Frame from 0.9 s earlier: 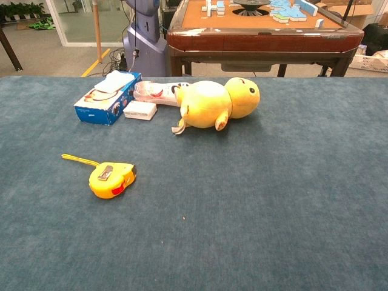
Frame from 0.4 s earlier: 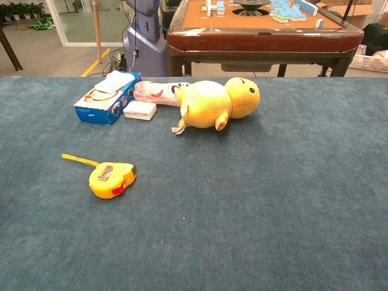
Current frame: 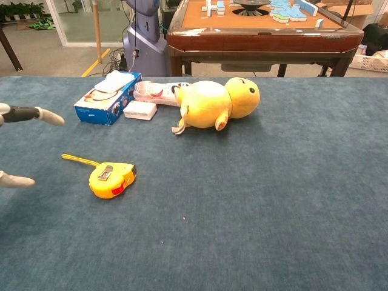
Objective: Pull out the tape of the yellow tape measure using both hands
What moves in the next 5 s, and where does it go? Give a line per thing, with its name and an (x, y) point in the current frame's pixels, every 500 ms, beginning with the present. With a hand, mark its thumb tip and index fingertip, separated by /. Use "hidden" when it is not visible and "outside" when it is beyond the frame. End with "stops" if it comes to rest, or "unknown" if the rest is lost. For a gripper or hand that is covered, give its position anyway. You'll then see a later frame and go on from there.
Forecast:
yellow tape measure: (112, 179) (112, 179) (112, 179) (113, 178) (120, 167) (142, 124) (175, 95) (187, 89) (188, 87) (184, 87) (176, 89)
left robot hand: (33, 182)/(63, 123) (79, 194)/(104, 145) (99, 200)/(122, 158) (102, 196)/(117, 164) (112, 186)/(124, 153) (133, 146)/(144, 108) (164, 121)/(177, 76) (178, 115)/(187, 71) (179, 112)/(188, 69) (175, 112)/(185, 70) (167, 113)/(178, 71)
right robot hand: outside outside outside outside outside outside (295, 88)/(282, 58) (232, 85)/(226, 58) (218, 88)/(214, 60) (213, 83)/(212, 65) (217, 72)/(219, 66)

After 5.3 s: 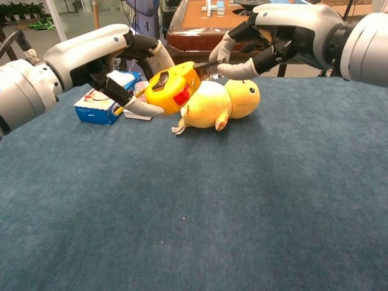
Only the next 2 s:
yellow tape measure: (172, 88) (162, 91) (129, 108) (101, 117) (95, 126)
left robot hand: (163, 112)/(175, 70) (153, 115)/(165, 74) (120, 129)/(132, 92) (91, 137)/(104, 103) (84, 145)/(98, 110)
right robot hand: (219, 68)/(221, 63) (226, 61)/(227, 56) (266, 36)/(265, 32) (303, 13)/(301, 7) outside

